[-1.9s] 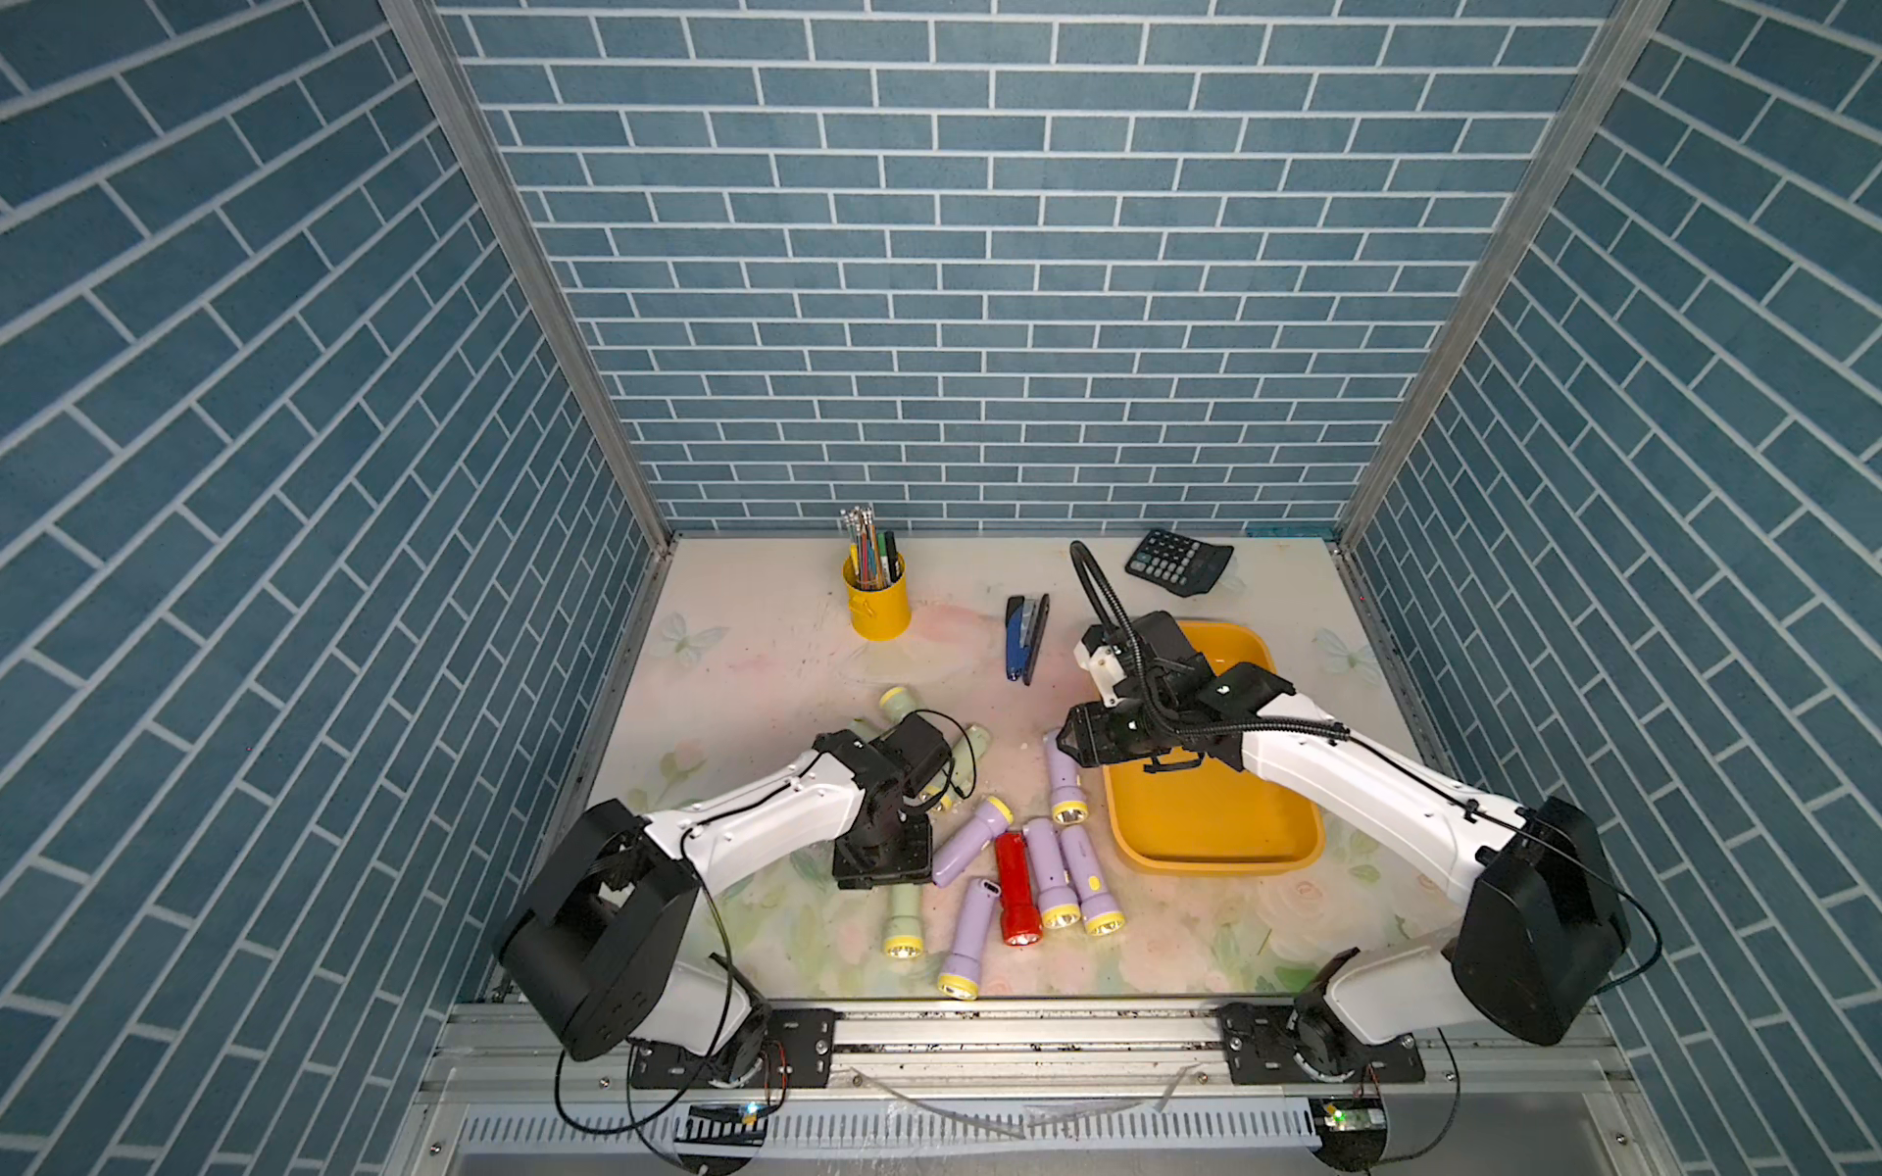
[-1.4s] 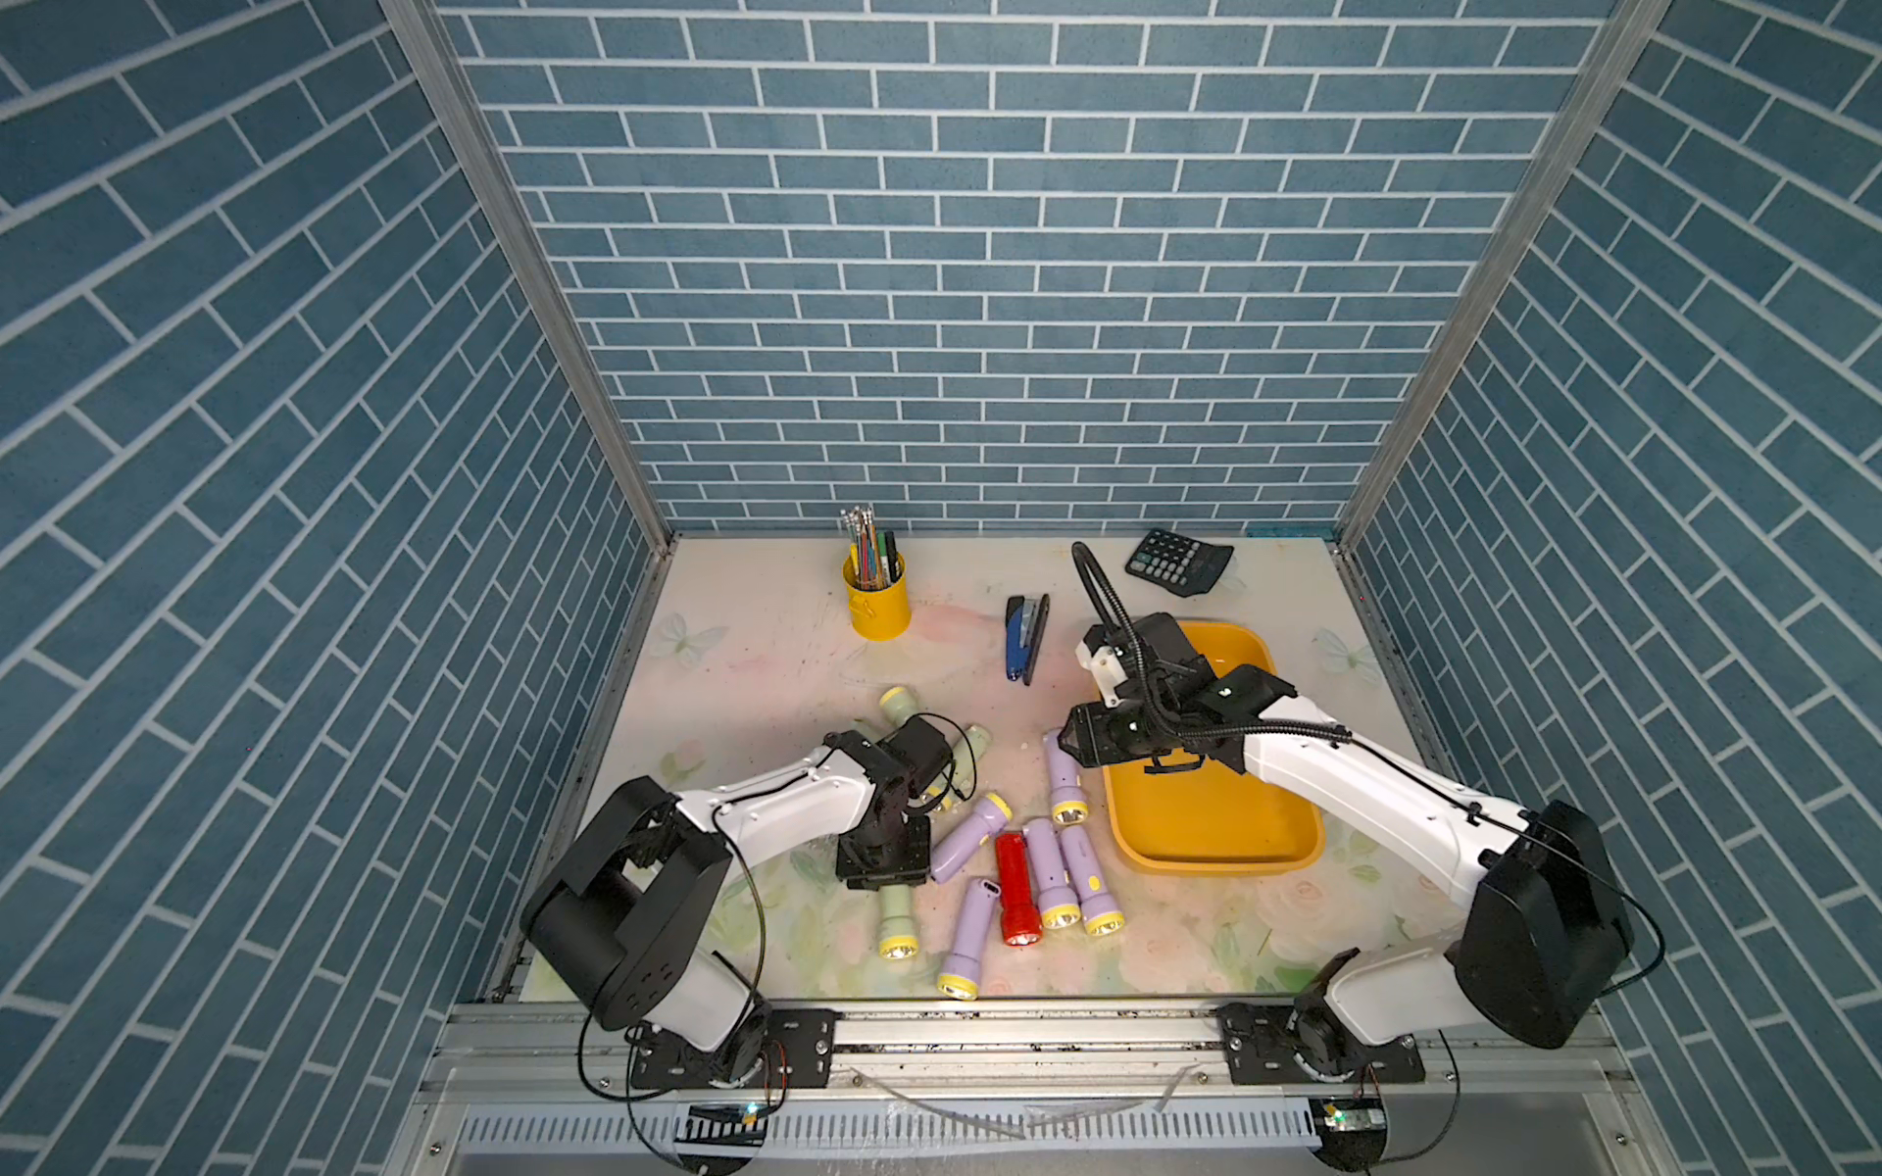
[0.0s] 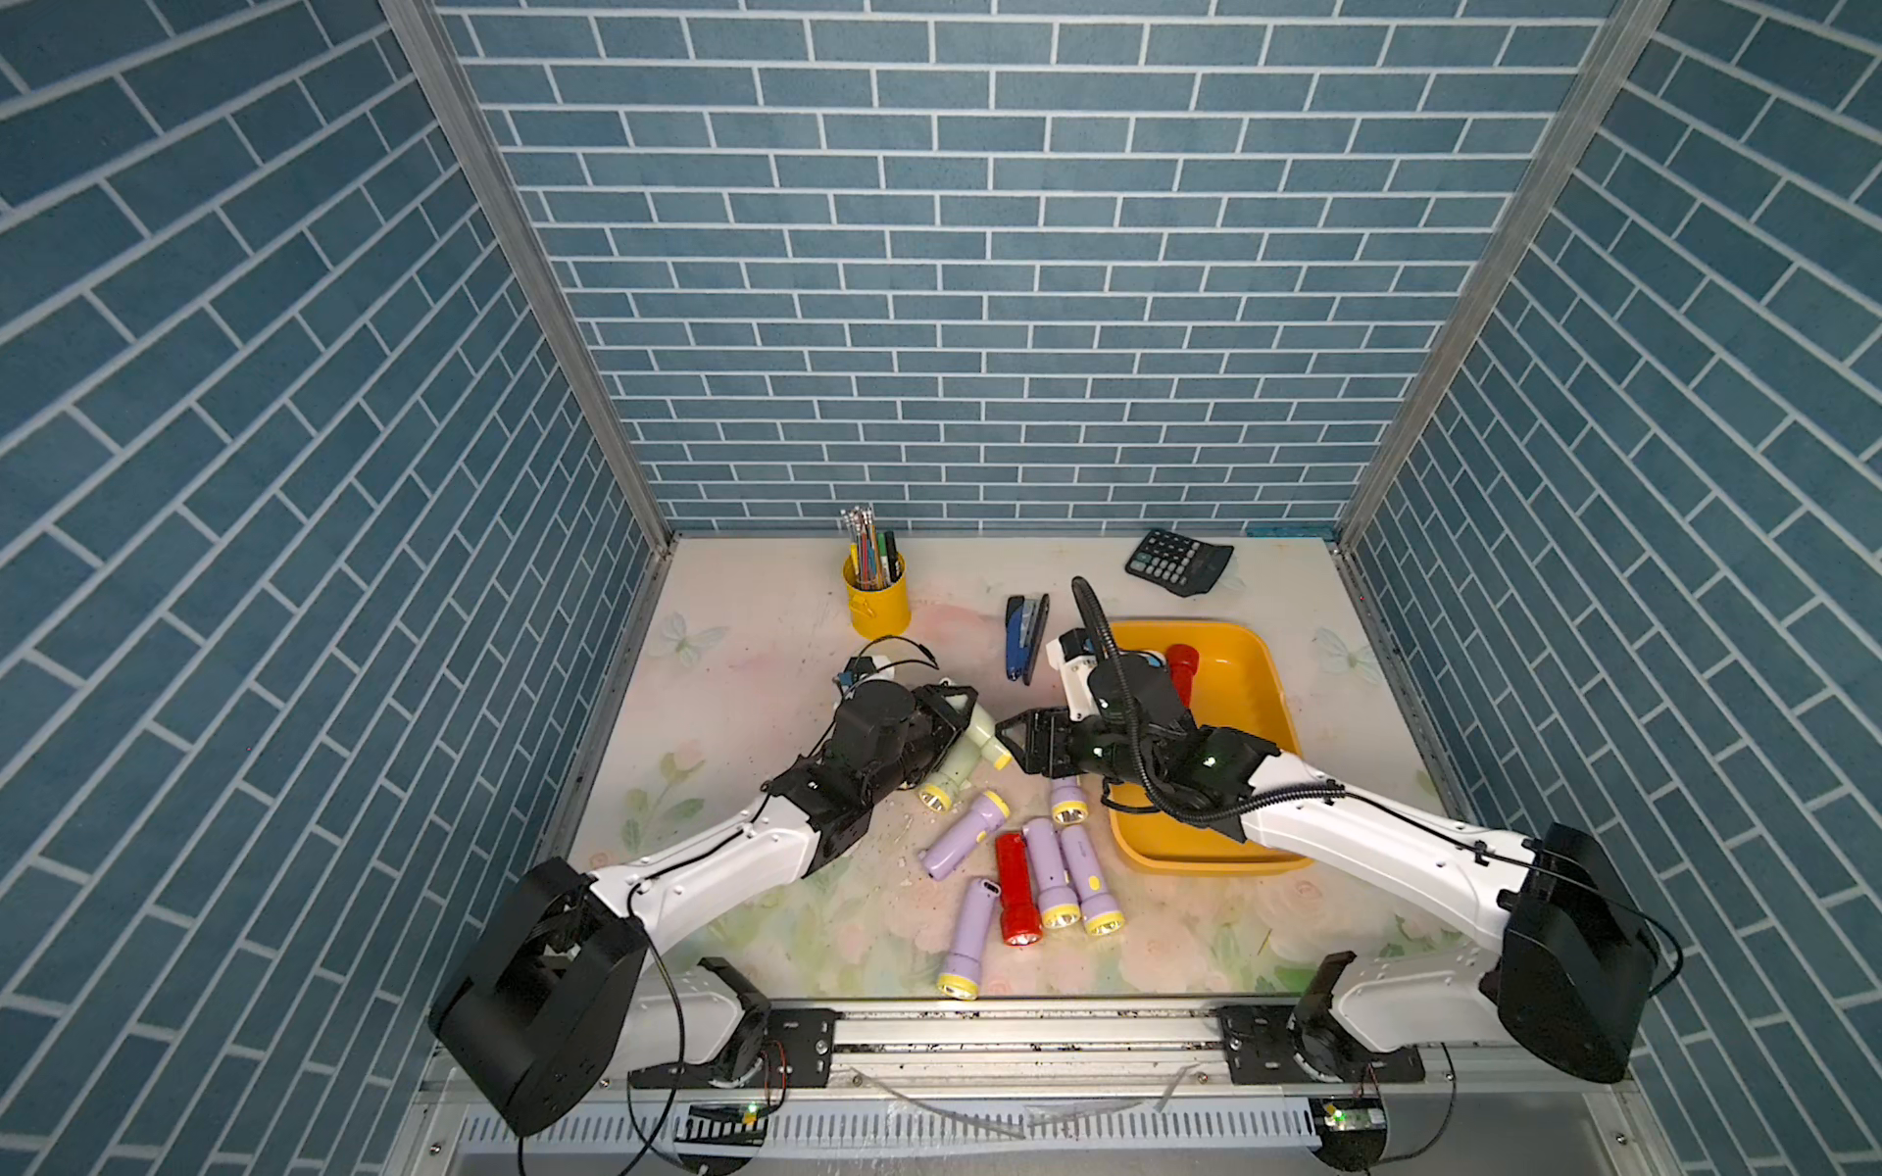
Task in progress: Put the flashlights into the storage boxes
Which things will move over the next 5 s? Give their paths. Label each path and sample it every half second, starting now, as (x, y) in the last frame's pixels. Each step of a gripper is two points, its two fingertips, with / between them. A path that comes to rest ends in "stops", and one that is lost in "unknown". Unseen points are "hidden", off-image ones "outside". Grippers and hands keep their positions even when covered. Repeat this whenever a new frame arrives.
pale green flashlight: (979, 732) (985, 709) (986, 706) (1004, 714) (1054, 742) (1044, 761) (1043, 763) (1046, 768) (1042, 743) (1034, 693) (1034, 653)
robot's left gripper: (959, 710)/(972, 692) (968, 693)/(976, 673) (970, 687)/(975, 667) (949, 707)/(967, 670) (918, 682)/(959, 680) (975, 725)/(999, 769) (989, 756)/(1001, 805) (1009, 775)/(1014, 807) (1015, 771)/(1023, 800) (1011, 718)/(1029, 739) (1023, 689)/(1043, 706)
robot's right gripper: (998, 728)/(1037, 725) (984, 731)/(1020, 729) (989, 729)/(1017, 725) (1016, 728)/(1042, 726) (1067, 748)/(1093, 743) (1074, 769)/(1093, 753) (1079, 775)/(1090, 747) (1077, 779)/(1087, 751) (1079, 771)/(1093, 737) (1093, 711)/(1128, 690) (1035, 689)/(1060, 680)

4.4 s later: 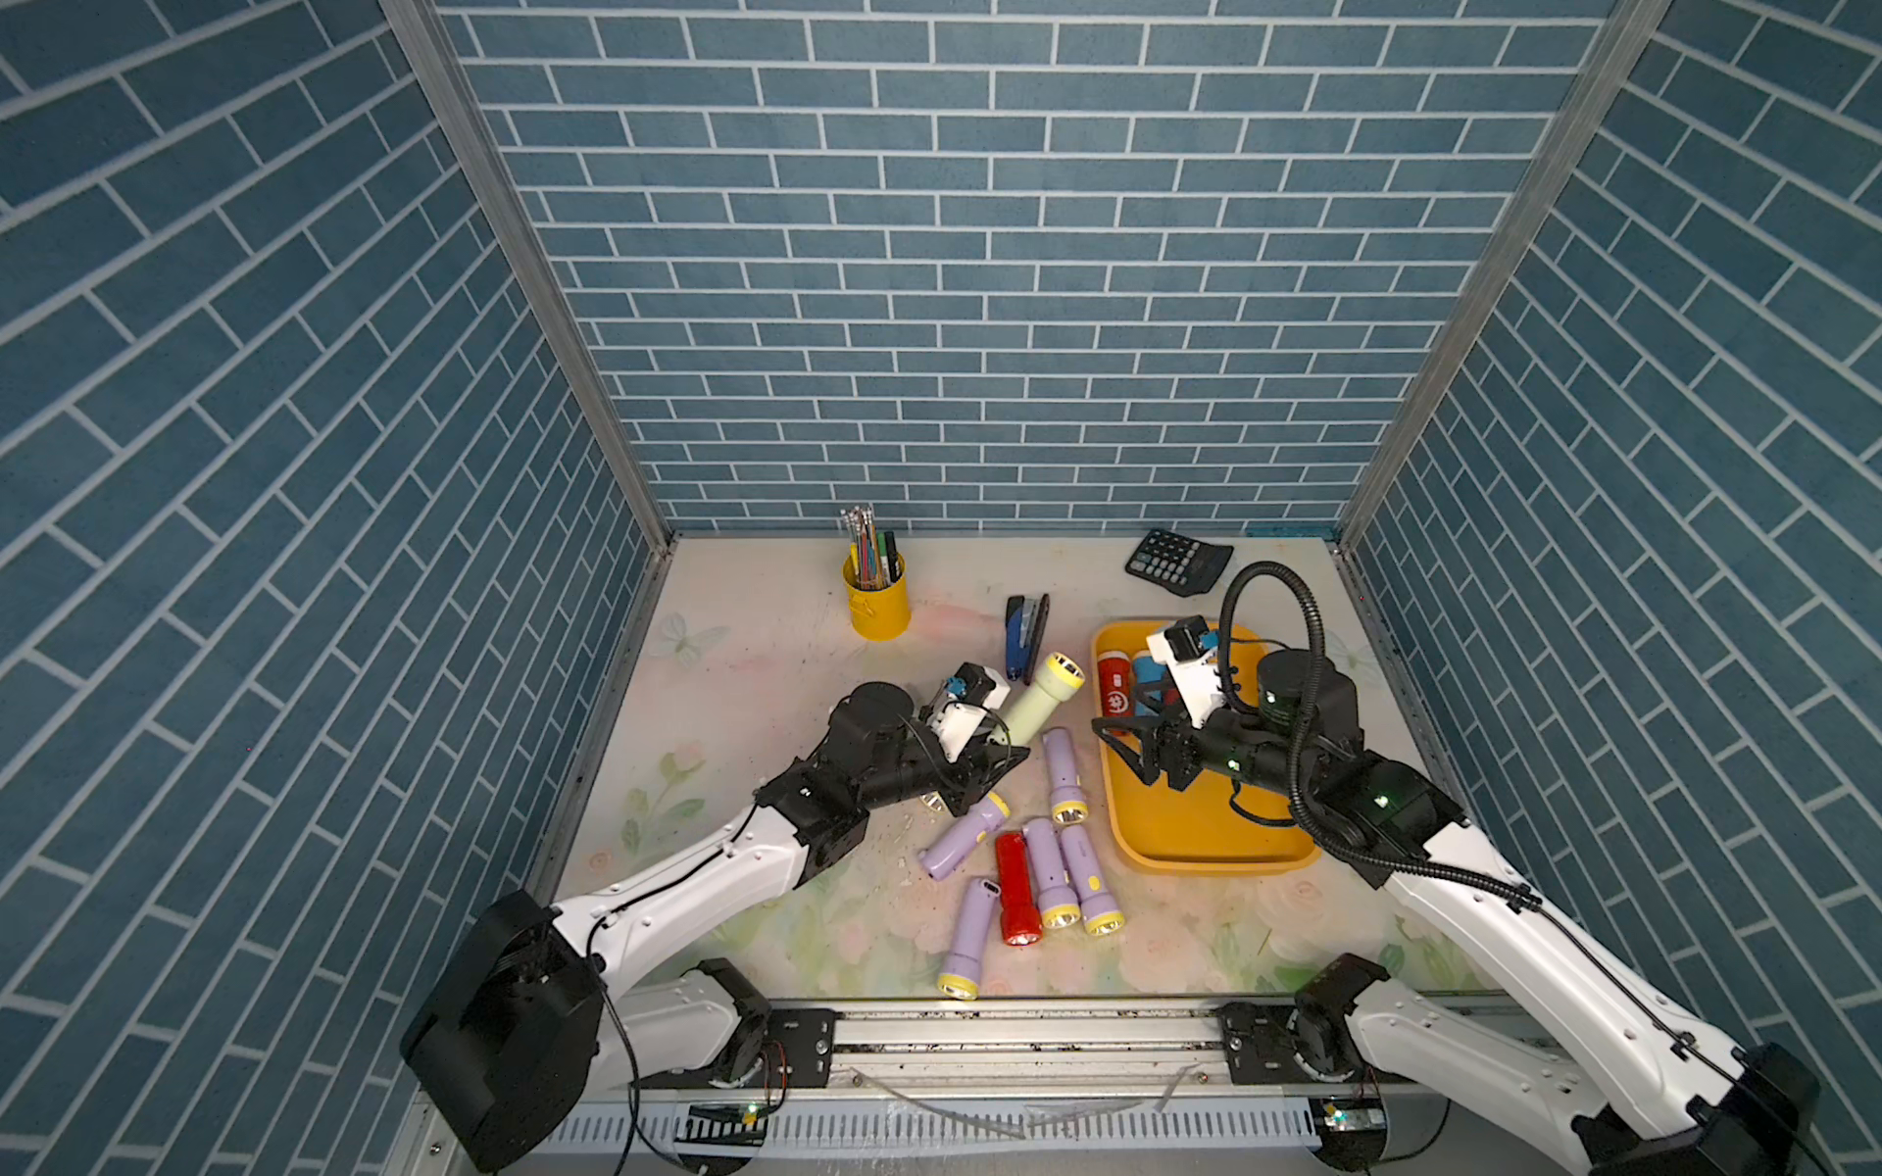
pale green flashlight: (1035, 703) (1032, 653) (1040, 653) (1047, 653) (1097, 671) (1160, 685) (1210, 690) (1218, 691) (1214, 691) (1220, 694) hidden
robot's left gripper: (1011, 730)/(1028, 752) (1020, 689)/(1041, 706) (1029, 688)/(1050, 705) (1032, 688)/(1053, 705) (1027, 693)/(1064, 724) (1018, 675)/(1068, 704) (1021, 679)/(1071, 708) (1030, 678)/(1079, 708) (1029, 679)/(1078, 709) (1025, 683)/(1075, 713) (983, 719)/(1035, 744)
robot's right gripper: (1095, 723)/(1132, 692) (1042, 696)/(1068, 686) (1030, 662)/(1052, 660) (1028, 655)/(1042, 653) (1051, 675)/(1068, 672) (1167, 691)/(1189, 695) (1207, 690)/(1228, 699) (1207, 691)/(1230, 699) (1197, 683)/(1227, 693) (1202, 668)/(1238, 677) (1130, 727)/(1167, 727)

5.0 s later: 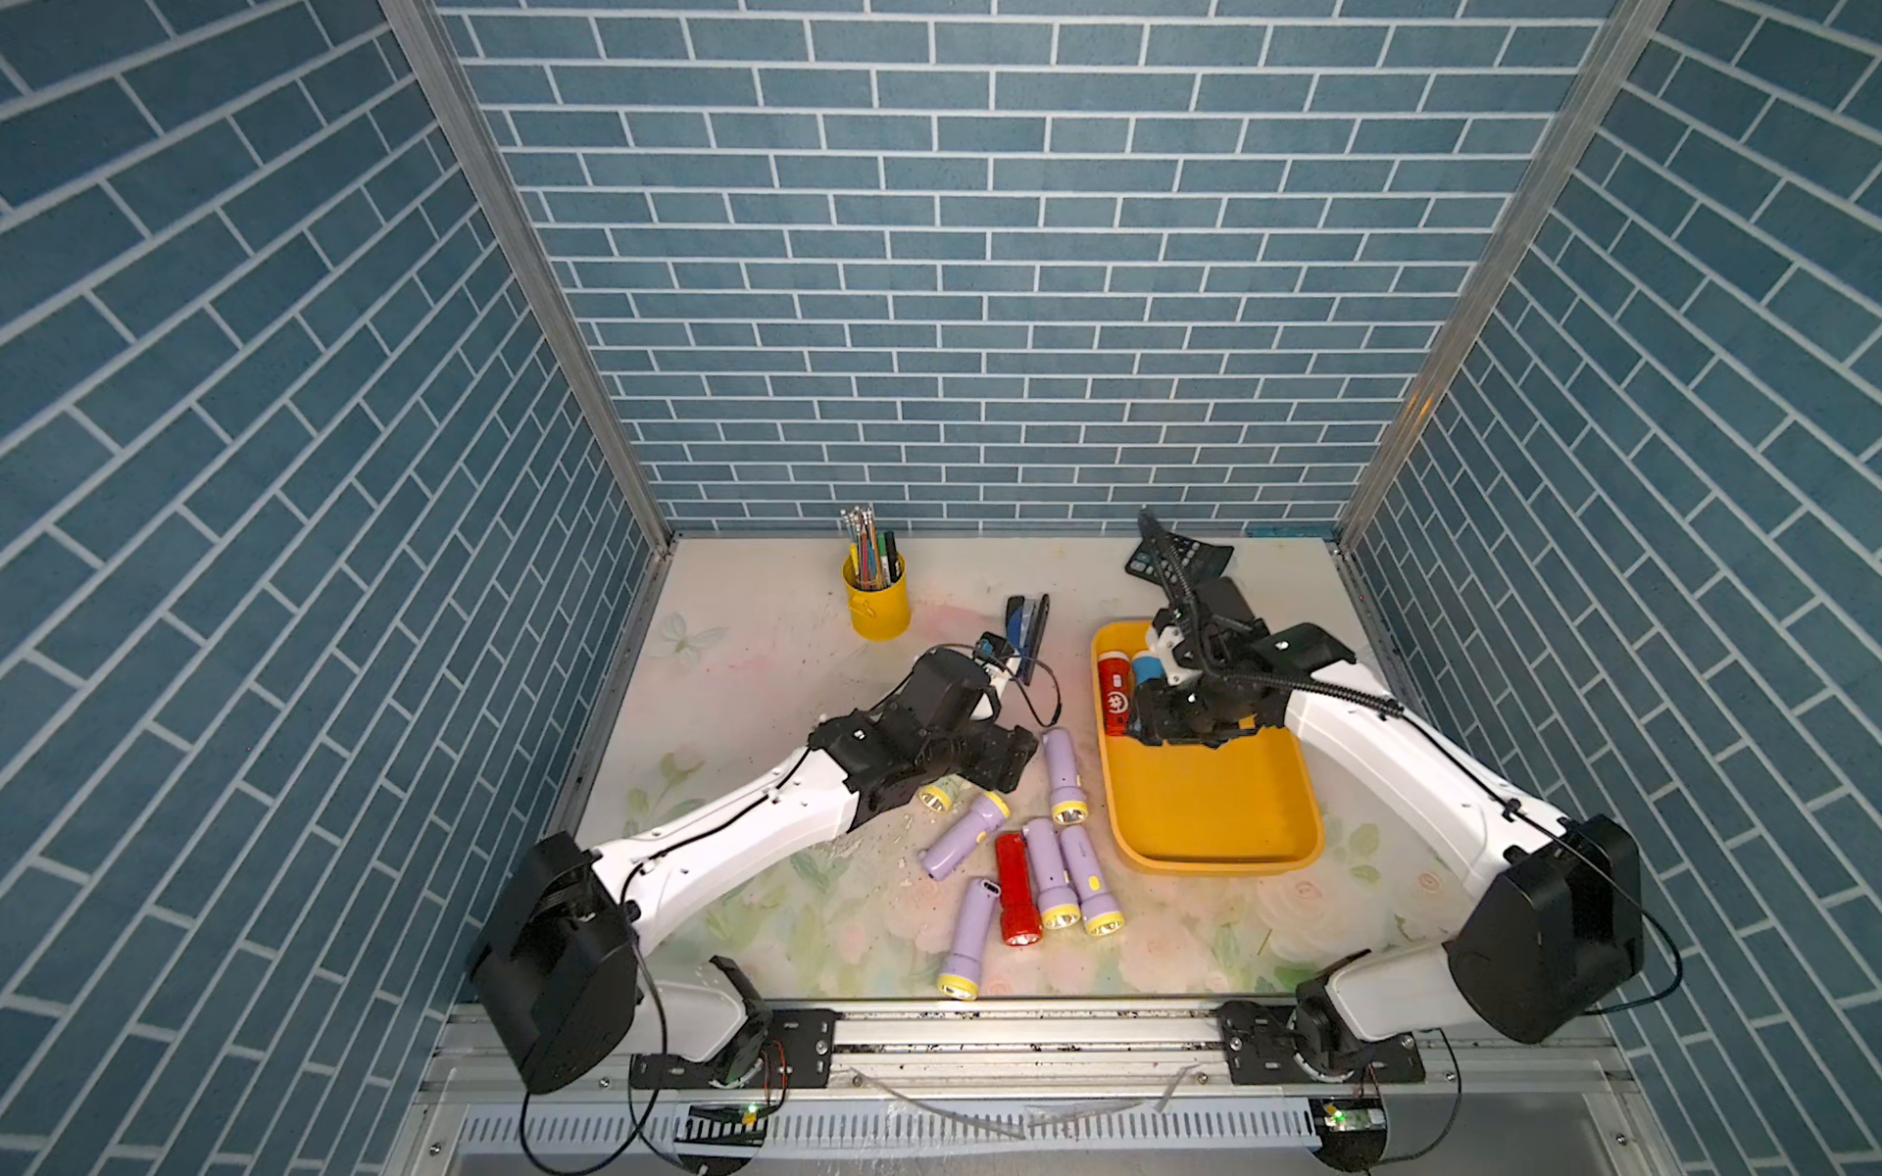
purple flashlight: (968, 938) (968, 938) (968, 938) (962, 937) (959, 923) (973, 891) (975, 882) (980, 893) stops
robot's left gripper: (983, 719)/(1035, 744) (919, 830)/(972, 844) (939, 891)/(984, 907) (957, 905)/(990, 920) (951, 905)/(974, 922) (979, 853)/(1004, 864) (976, 850)/(1002, 857) (984, 863)/(1009, 869) (993, 851)/(1019, 857) stops
robot's right gripper: (1130, 727)/(1167, 727) (1102, 783)/(1140, 782) (1108, 804)/(1146, 804) (1107, 803)/(1144, 803) (1110, 794)/(1146, 792) (1106, 803)/(1137, 781) (1085, 881)/(1079, 830) (1034, 901)/(1005, 860) (1006, 921)/(972, 883) (999, 932)/(964, 896) (989, 924)/(960, 896)

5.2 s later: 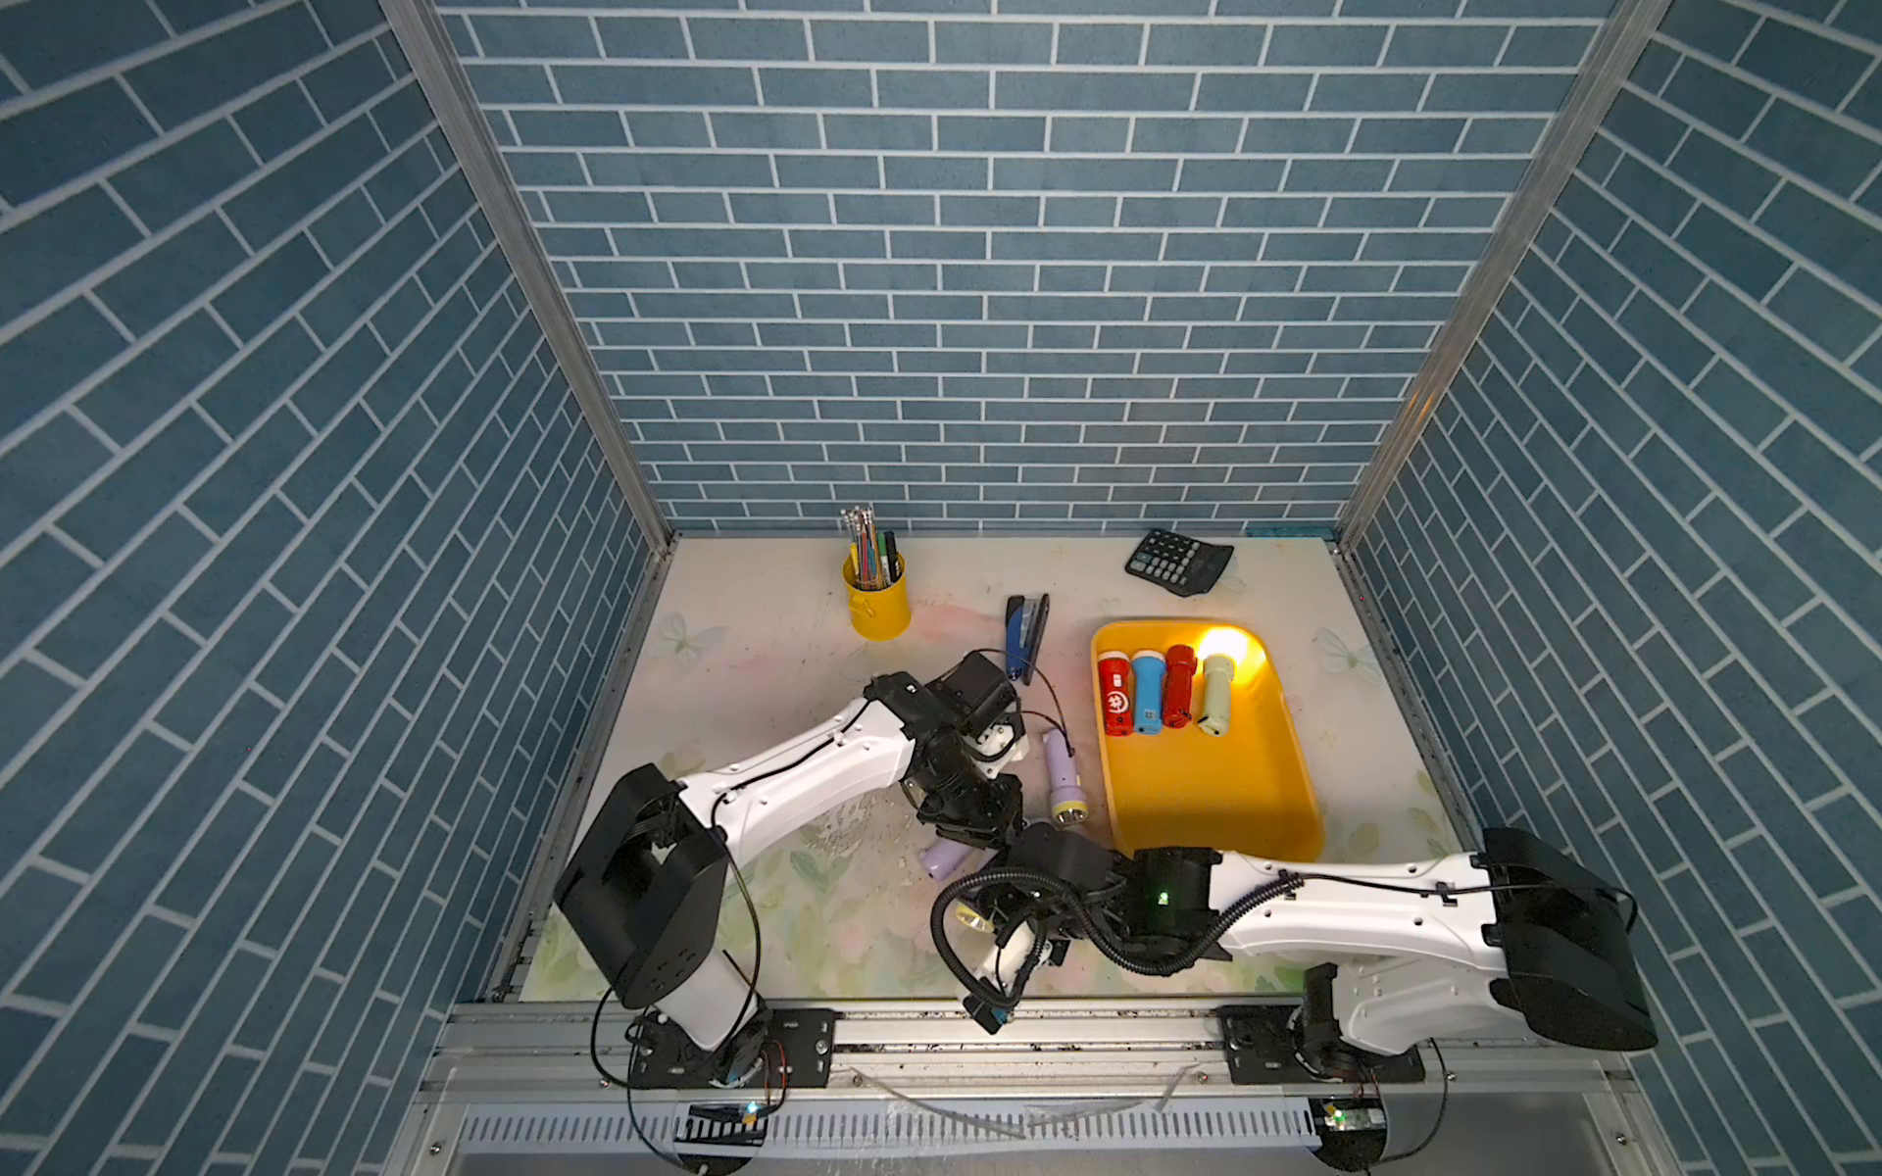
purple flashlight: (991, 882) (994, 876) (1035, 814) (1088, 754) (1153, 732) (1157, 773) (1145, 786) (1133, 783) stops
robot's left gripper: (996, 847)/(1022, 851) (989, 831)/(1039, 840) (981, 770)/(1040, 778) (944, 726)/(1006, 730) (941, 731)/(1003, 737) (941, 740)/(1002, 745) (943, 744)/(1004, 749) (944, 744)/(1005, 748) (945, 746)/(1004, 750) (897, 817)/(950, 826) (902, 837)/(948, 856)
robot's right gripper: (986, 918)/(959, 891) (992, 906)/(966, 880) (1015, 842)/(1004, 803) (1077, 759)/(1088, 720) (1147, 707)/(1175, 693) (1148, 757)/(1175, 764) (1132, 749)/(1157, 761) (1117, 743)/(1150, 762) (1116, 740)/(1150, 760) (1114, 732)/(1153, 739) (1122, 748)/(1160, 753)

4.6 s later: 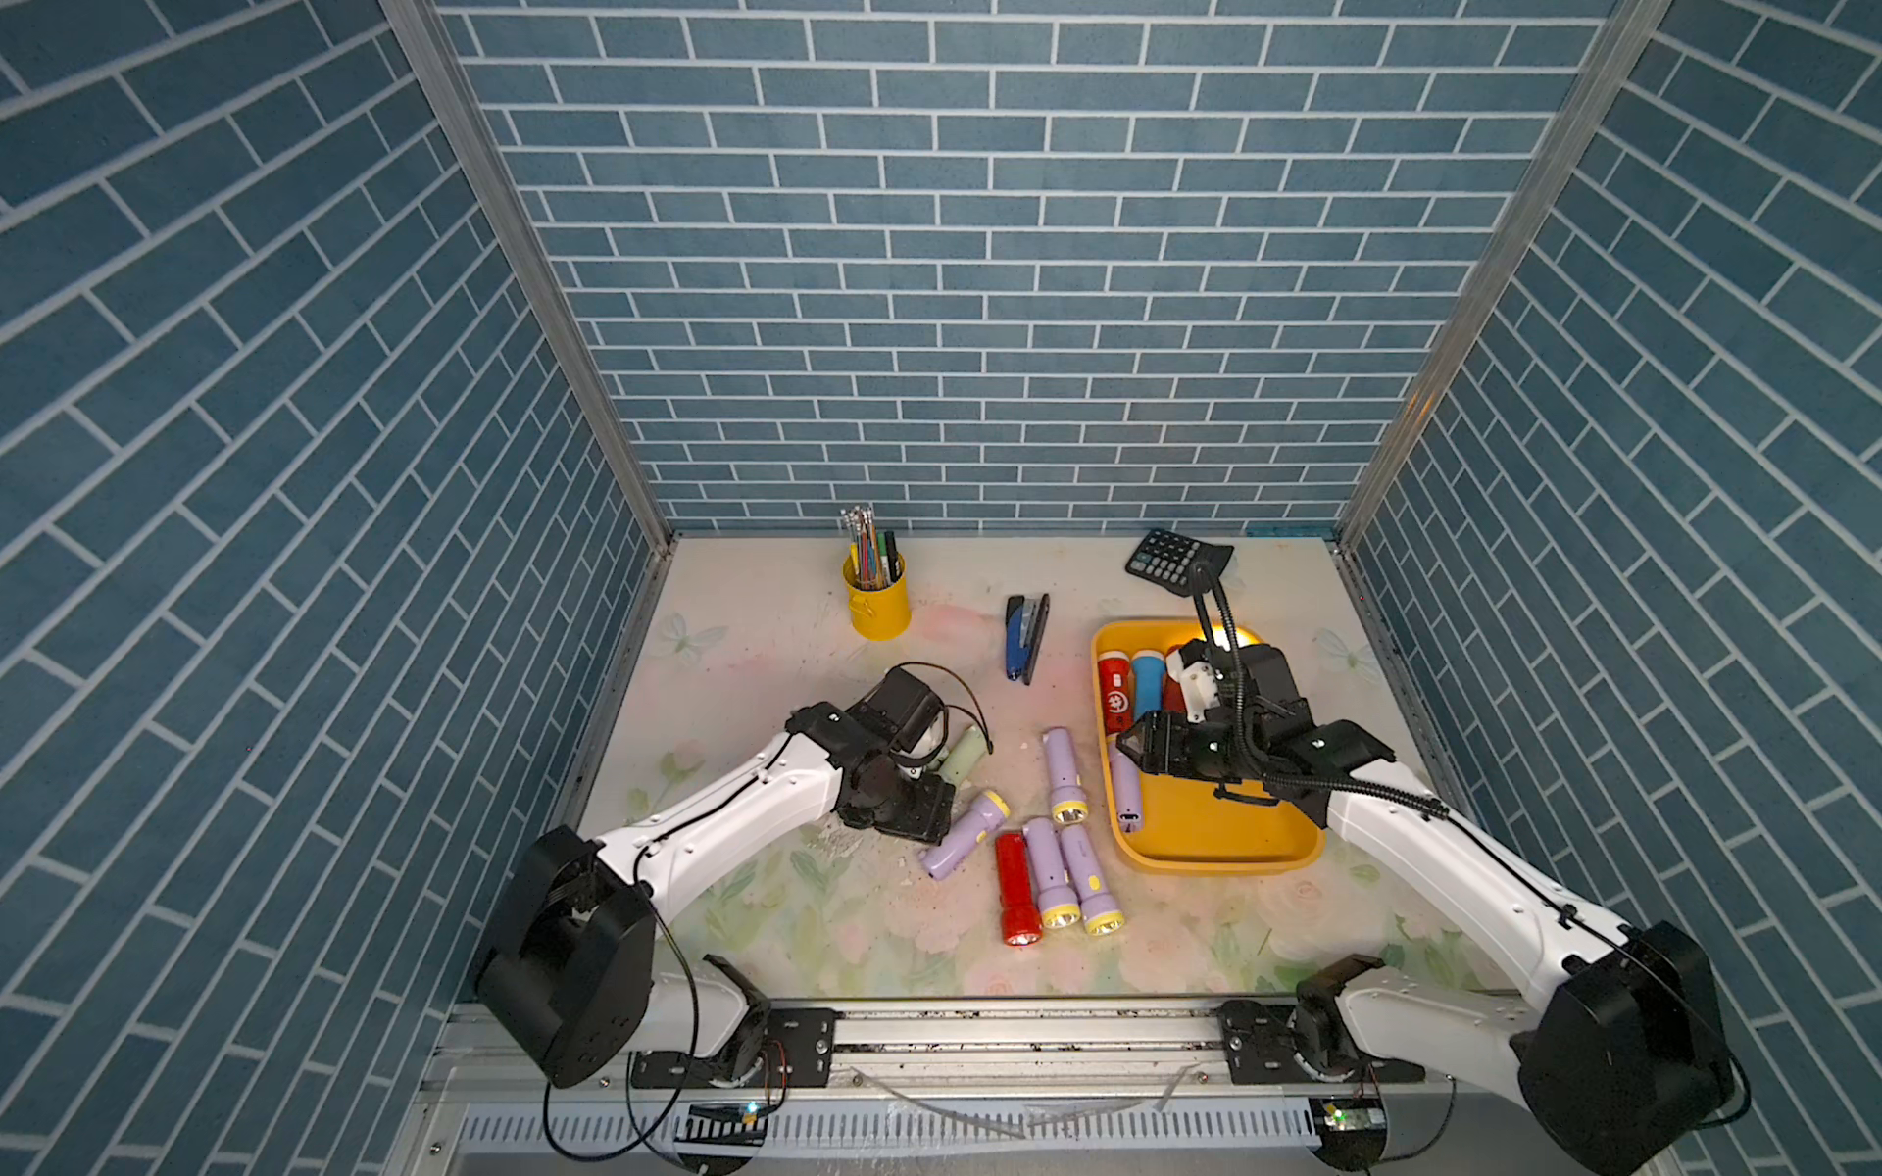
purple flashlight: (965, 835) (965, 835) (965, 830) (972, 805) (1006, 752) (1026, 723) (1026, 721) (1029, 720) (1037, 720) (1042, 722) (1106, 723)
robot's left gripper: (894, 819)/(947, 830) (907, 845)/(950, 865) (928, 860)/(957, 879) (940, 846)/(964, 861) (1004, 781)/(1029, 788) (1023, 764)/(1047, 771) (1025, 763)/(1049, 770) (1029, 764)/(1052, 771) (1035, 763)/(1058, 770) (1034, 763)/(1058, 770) (1018, 756)/(1065, 771)
robot's right gripper: (1119, 741)/(1158, 747) (1123, 749)/(1162, 754) (1131, 753)/(1169, 758) (1140, 742)/(1176, 746) (1136, 720)/(1166, 726) (1093, 727)/(1123, 734) (1054, 738)/(1084, 744) (1034, 722)/(1063, 728) (1025, 709)/(1044, 715) (1029, 710)/(1047, 715) (1097, 693)/(1115, 702)

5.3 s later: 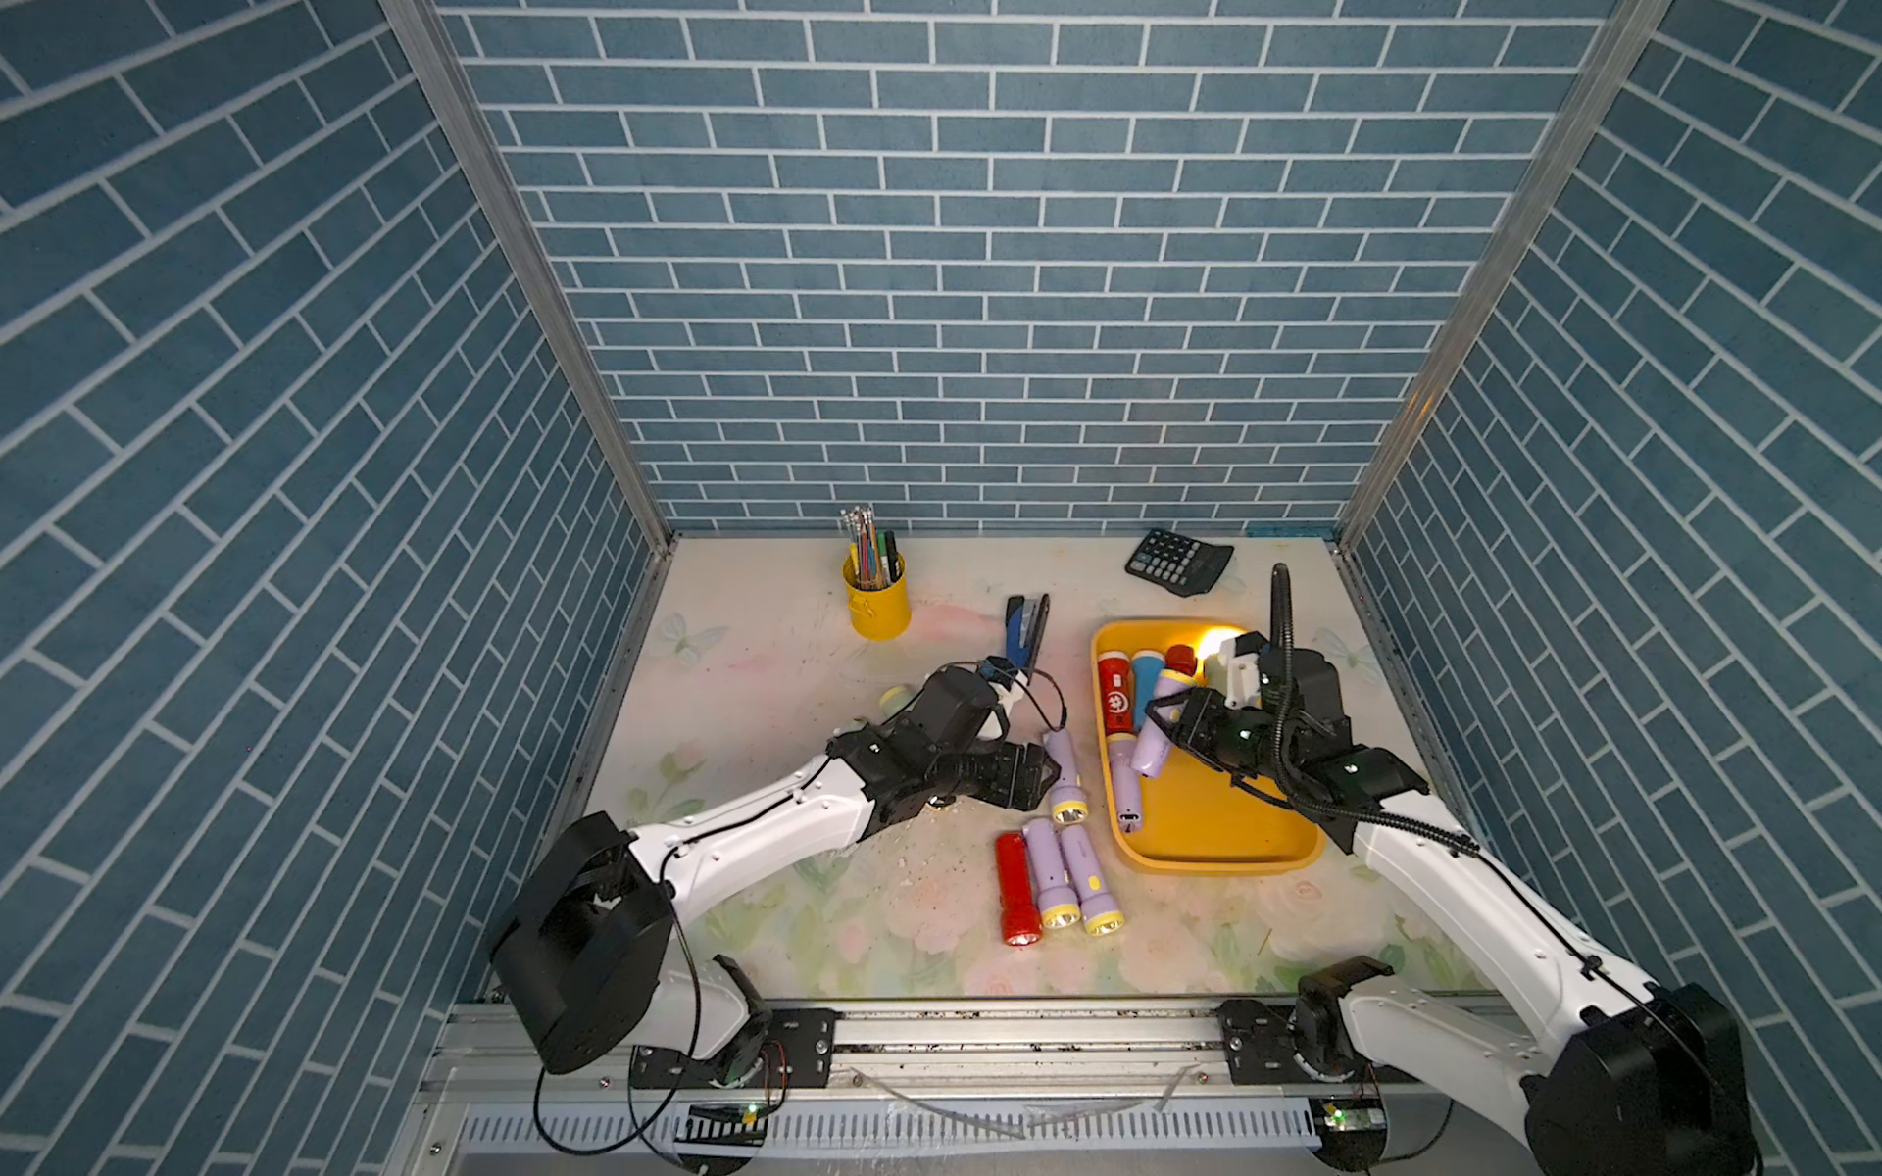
purple flashlight: (1162, 723) (1198, 757) (1207, 778) (1177, 773) (1159, 773) stops
robot's left gripper: (1006, 758)/(1058, 773) (1003, 759)/(1057, 774) (997, 759)/(1052, 775) (993, 761)/(1048, 776) (987, 762)/(1043, 777) (985, 764)/(1041, 778) (968, 766)/(1026, 777) (907, 780)/(965, 776) (883, 802)/(939, 789) (867, 792)/(921, 775) (862, 790)/(916, 773)
robot's right gripper: (1149, 706)/(1166, 718) (1191, 742)/(1207, 757) (1194, 763)/(1212, 778) (1163, 755)/(1181, 769) (1145, 746)/(1171, 763) (1155, 741)/(1186, 757) (1152, 727)/(1188, 736) (1082, 745)/(1118, 742) (1027, 826)/(1069, 809) (1028, 751)/(1072, 740) (1027, 771)/(1070, 759)

